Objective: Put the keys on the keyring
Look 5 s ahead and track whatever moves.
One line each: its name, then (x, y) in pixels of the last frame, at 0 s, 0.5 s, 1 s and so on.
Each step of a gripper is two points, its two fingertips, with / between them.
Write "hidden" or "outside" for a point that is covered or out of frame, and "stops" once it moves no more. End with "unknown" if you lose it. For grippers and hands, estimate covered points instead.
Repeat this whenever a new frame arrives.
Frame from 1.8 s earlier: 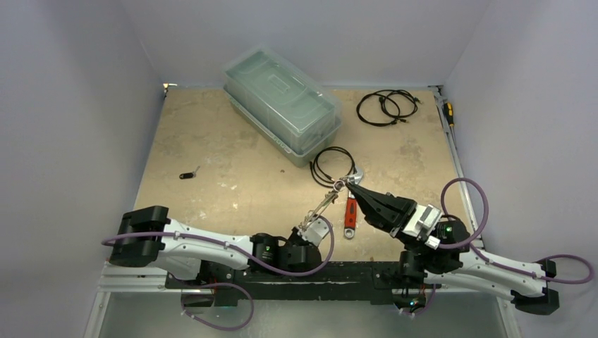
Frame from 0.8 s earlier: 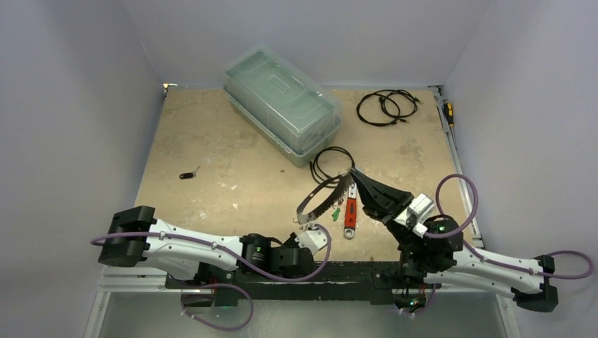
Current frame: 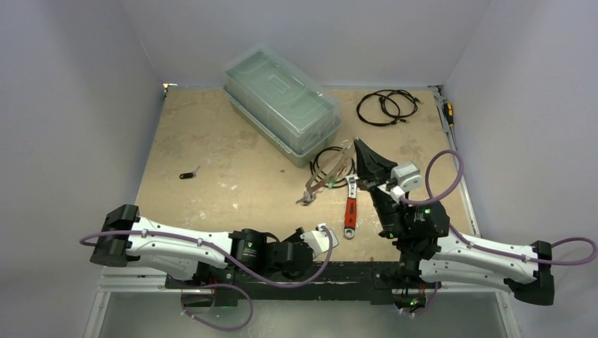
large metal keyring with tagged keys: (327, 174) (364, 166) (332, 197) (323, 218) (307, 242) (305, 243) (308, 240) (316, 226) (315, 229) (313, 232) (311, 241)
key with blue tag: hidden hidden hidden (283, 216) (287, 216) (296, 216) (304, 217) (308, 217) stops
robot's left gripper: (306, 247)/(306, 248) (291, 234)/(291, 236) (277, 216)/(278, 217) (278, 206)/(279, 207) (286, 207)/(287, 209) (298, 209)/(299, 210) (307, 210)/(307, 212) stops
robot's right gripper: (357, 138)/(357, 138) (356, 161)/(356, 161) (336, 180)/(336, 180) (322, 203)/(322, 203) (316, 217)/(316, 217) (314, 216)/(314, 216) (320, 209)/(320, 209) stops

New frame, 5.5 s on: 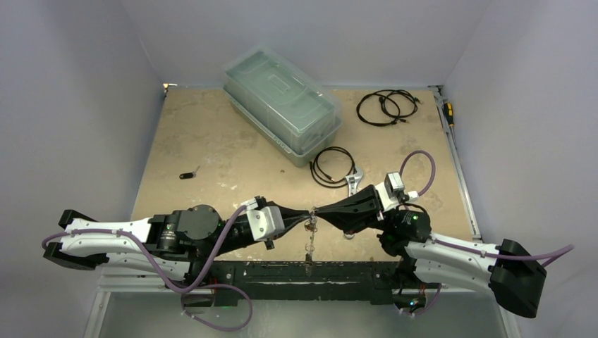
large metal keyring with tagged keys: (310, 243) (316, 227) (315, 238) (312, 241) (311, 235) (314, 233) (318, 234) (321, 235) (319, 245) (319, 247) (317, 239)
key with blue tag: (311, 221) (311, 221) (311, 221) (310, 222) (311, 224) (310, 223) (305, 217) (297, 208) (305, 217) stops
robot's left gripper: (310, 213)/(311, 214) (310, 214)/(311, 215) (311, 214)/(311, 216) (310, 214)/(310, 216) (310, 215)/(310, 217) (306, 214)/(307, 216) (304, 210)/(304, 212) (296, 204)/(296, 206) (308, 214)/(309, 216) (304, 210)/(304, 211) (304, 210)/(305, 212)
robot's right gripper: (317, 210)/(317, 210) (318, 209)/(318, 209) (316, 208)/(316, 208) (314, 208)/(314, 208) (315, 206)/(315, 206) (314, 209)/(314, 209) (317, 216)/(317, 216) (327, 219)/(327, 219) (312, 214)/(312, 214) (314, 218)/(314, 218) (317, 220)/(317, 220)

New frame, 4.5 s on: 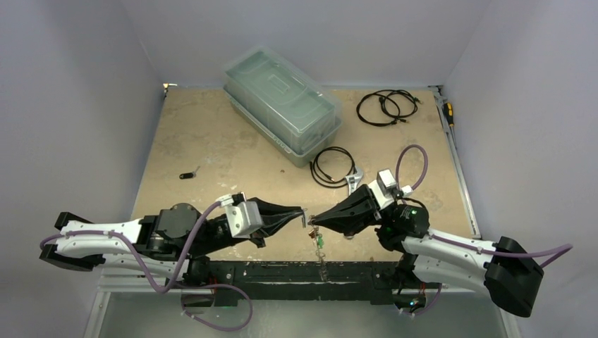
large metal keyring with tagged keys: (319, 247) (317, 238) (311, 242) (324, 245) (317, 243) (320, 243) (318, 244) (319, 238) (318, 238) (319, 233) (316, 236)
key with blue tag: (304, 218) (308, 218) (312, 228) (311, 226) (312, 226) (312, 226) (311, 228) (315, 226) stops
robot's left gripper: (303, 209)/(303, 210) (305, 211)/(306, 213) (311, 219)/(312, 220) (309, 220)/(310, 222) (309, 220)/(310, 222) (310, 222)/(310, 223) (312, 223)/(312, 224) (308, 212)/(313, 235) (310, 210)/(315, 227) (317, 214)/(319, 218) (317, 210)/(318, 212)

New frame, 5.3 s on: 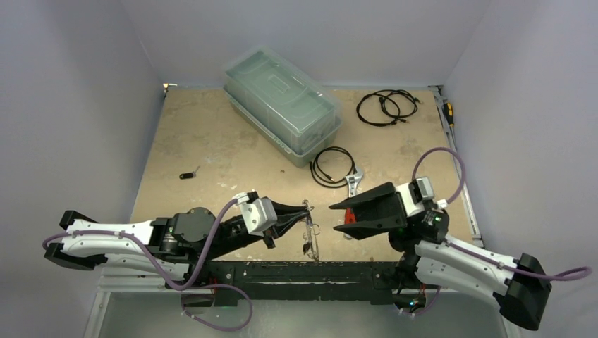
large metal keyring with tagged keys: (311, 232) (302, 232) (298, 235) (299, 246) (306, 243) stops
key with blue tag: (308, 219) (298, 224) (295, 228) hidden hidden hidden hidden hidden hidden hidden hidden
robot's left gripper: (308, 208)/(309, 210) (297, 212)/(298, 214) (296, 218)/(297, 220) (296, 222)/(297, 224) stops
robot's right gripper: (337, 225)/(332, 206) (311, 203)/(311, 177) (301, 211)/(299, 192) (300, 217)/(297, 206) (302, 223)/(298, 211) (299, 227)/(296, 218) (297, 228)/(295, 221) (300, 225)/(298, 217) stops

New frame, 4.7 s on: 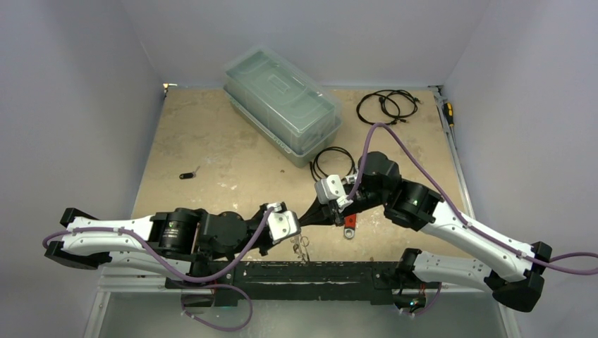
large metal keyring with tagged keys: (301, 245) (303, 239) (311, 232) (317, 229) (320, 233) (319, 233) (320, 232) (322, 231) (315, 231) (304, 226) (291, 233)
key with blue tag: hidden (301, 229) (311, 222) (319, 218) (321, 219) (319, 219) (318, 219) (320, 219) (313, 219) (301, 219) (286, 225)
robot's left gripper: (297, 224)/(298, 226) (291, 209)/(299, 235) (300, 209)/(305, 226) (311, 209)/(315, 221) (309, 206)/(313, 220) (315, 208)/(318, 218) (317, 207)/(320, 215) (322, 209)/(322, 211) (313, 205)/(313, 207) (301, 209)/(302, 210) (282, 213)/(283, 215)
robot's right gripper: (297, 223)/(297, 222) (303, 220)/(303, 220) (318, 212)/(318, 212) (329, 207)/(329, 207) (327, 208)/(327, 208) (325, 208)/(325, 208) (325, 208)/(325, 208) (325, 210)/(325, 210) (317, 213)/(317, 189) (302, 201)/(308, 167) (298, 211)/(298, 187)

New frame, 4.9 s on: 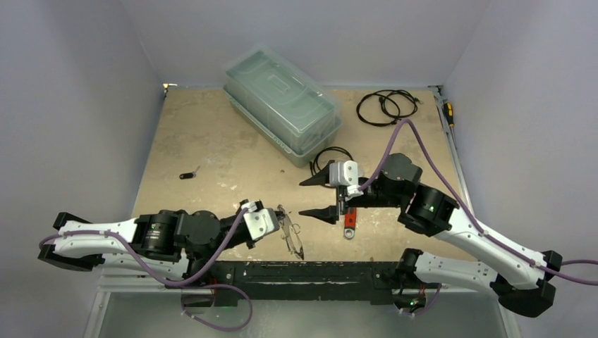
large metal keyring with tagged keys: (291, 232) (293, 235) (297, 240) (297, 240) (295, 238) (296, 240) (294, 243) (292, 243) (293, 242) (300, 241) (305, 237)
key with blue tag: (286, 225) hidden hidden hidden hidden hidden hidden hidden hidden (301, 232) (299, 228)
robot's left gripper: (284, 213)/(285, 214) (283, 215)/(283, 217) (284, 219)/(285, 221) (285, 221)/(286, 222) (285, 221)/(286, 222) (286, 221)/(286, 222) (284, 222)/(285, 224) (284, 222)/(284, 224) (279, 206)/(286, 226) (290, 212)/(295, 232) (300, 219)/(303, 230)
robot's right gripper: (299, 211)/(300, 184) (287, 224)/(285, 204) (286, 221)/(285, 208) (287, 219)/(286, 208) (287, 220)/(286, 208) (285, 219)/(285, 216) (284, 223)/(283, 218) (283, 223)/(283, 223) (289, 224)/(289, 224) (299, 219)/(299, 219) (299, 217)/(299, 217)

